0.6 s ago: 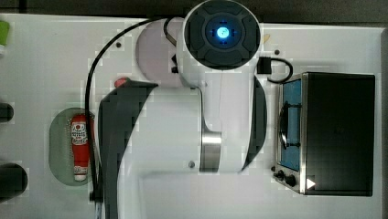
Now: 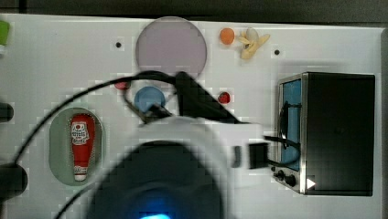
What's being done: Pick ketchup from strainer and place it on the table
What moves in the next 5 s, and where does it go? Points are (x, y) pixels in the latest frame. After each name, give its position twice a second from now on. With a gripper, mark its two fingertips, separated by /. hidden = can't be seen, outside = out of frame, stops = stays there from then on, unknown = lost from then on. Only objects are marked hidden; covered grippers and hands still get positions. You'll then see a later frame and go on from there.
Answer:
red ketchup bottle: (82, 145) (82, 145) (82, 145) (82, 145) (82, 145) (82, 145) (82, 145) (82, 144) (72, 140) hidden hidden
gripper: (206, 155)/(168, 120) (122, 125)/(83, 108) (65, 151)/(29, 147) (59, 155)/(26, 158) (76, 145)/(47, 147) (91, 142)/(64, 142) (95, 144)/(70, 144) (90, 143)/(72, 143) (77, 142)/(58, 138) (76, 143)/(54, 140) (124, 115)/(100, 113)

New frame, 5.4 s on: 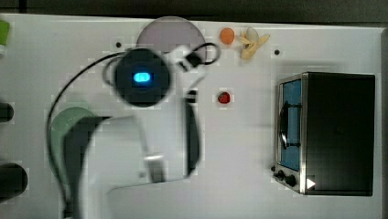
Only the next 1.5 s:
gripper: (178, 98)/(155, 95) (233, 107)/(210, 102) (226, 126)/(207, 121) (216, 133)/(191, 128)

